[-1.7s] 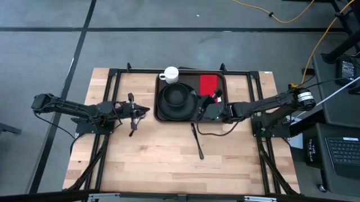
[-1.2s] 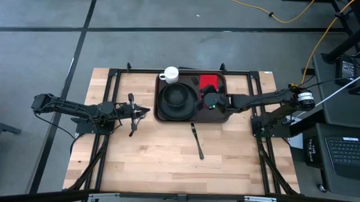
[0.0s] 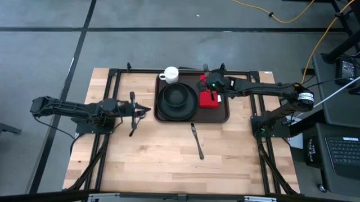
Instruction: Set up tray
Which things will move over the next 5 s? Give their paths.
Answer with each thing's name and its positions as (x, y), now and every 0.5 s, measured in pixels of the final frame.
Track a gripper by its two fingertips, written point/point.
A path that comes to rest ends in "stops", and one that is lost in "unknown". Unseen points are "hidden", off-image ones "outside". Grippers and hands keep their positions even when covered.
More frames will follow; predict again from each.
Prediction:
dark metal fork: (209, 82) (209, 85) (209, 88) (209, 90) stops
robot's right gripper: (207, 80)/(207, 80) (210, 81)/(211, 81) (208, 87)/(209, 87) stops

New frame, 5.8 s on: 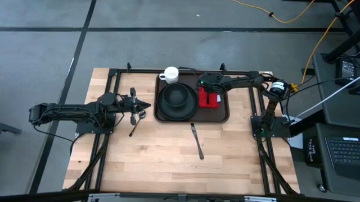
robot's left gripper: (151, 105)/(151, 105) (151, 105)/(151, 105) (151, 105)/(151, 105) (151, 105)/(151, 105) (151, 106)/(151, 106) (151, 106)/(151, 106) (151, 109)/(151, 109) (149, 107)/(149, 107) (148, 105)/(148, 105) (144, 105)/(144, 105) (143, 104)/(143, 105)
robot's right gripper: (207, 88)/(207, 88) (207, 88)/(207, 88) (206, 88)/(208, 88) (206, 88)/(209, 88) (209, 83)/(212, 83) (211, 85)/(211, 85) (198, 93)/(199, 93) (196, 94)/(196, 94) stops

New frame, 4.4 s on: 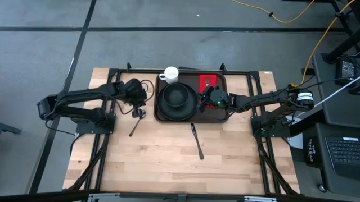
robot's left gripper: (146, 105)/(146, 105) (143, 104)/(143, 104) (144, 103)/(144, 107) (143, 108)/(142, 113) (142, 109)/(142, 114) (142, 112)/(141, 116) (142, 112)/(141, 116) (143, 114)/(143, 118) (142, 114)/(142, 118) (142, 115)/(142, 119) (142, 117)/(142, 118)

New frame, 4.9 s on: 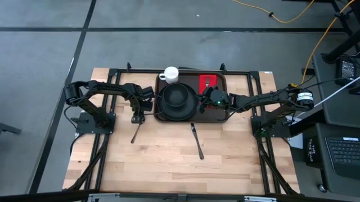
metal spoon: (138, 128) (140, 124) (145, 116) (152, 106) (159, 95) (165, 94) (170, 94) (173, 94) stops
robot's left gripper: (142, 116)/(142, 118) (145, 117)/(145, 117) (152, 117)/(152, 117) (160, 110)/(160, 110) (162, 92)/(162, 92) (165, 87)/(165, 87) (163, 84)/(163, 84) (167, 84)/(167, 84) stops
robot's right gripper: (195, 96)/(195, 96) (195, 96)/(195, 96) (195, 96)/(195, 96) (195, 96)/(195, 96) (194, 96)/(194, 95) (192, 95)/(192, 95) (184, 102)/(184, 101) (174, 102)/(175, 101) (173, 99)/(176, 96) (174, 94)/(177, 90) (173, 92)/(176, 88)

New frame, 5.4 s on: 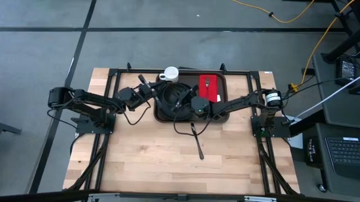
metal spoon: (175, 91) (175, 91) (175, 91) (175, 90) (175, 91) (175, 91) (175, 92) (175, 93) (176, 95) (180, 96) (188, 94)
robot's left gripper: (166, 81)/(166, 81) (165, 80)/(165, 80) (164, 79)/(164, 79) (166, 80)/(166, 80) (166, 82)/(167, 82) (166, 81)/(166, 81) (167, 82)/(167, 82) (166, 85)/(169, 88) (160, 87)/(164, 91) (160, 97)/(162, 102) (157, 103)/(158, 107)
robot's right gripper: (171, 90)/(174, 86) (171, 88)/(174, 85) (171, 88)/(174, 84) (171, 88)/(173, 85) (171, 88)/(173, 85) (173, 86)/(174, 85) (173, 86)/(173, 86) (172, 88)/(172, 87) (171, 91)/(172, 90) (174, 93)/(175, 92) (181, 90)/(181, 89)

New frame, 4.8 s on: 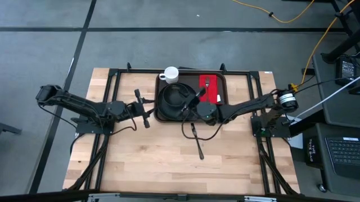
metal spoon: (183, 97) (193, 92) (201, 89) (203, 88) (202, 89) (202, 88) (203, 89) stops
robot's left gripper: (159, 101)/(161, 105) (155, 108)/(155, 110) stops
robot's right gripper: (178, 92)/(179, 92) (188, 86)/(189, 86) (198, 85)/(199, 85) (202, 84)/(203, 84) stops

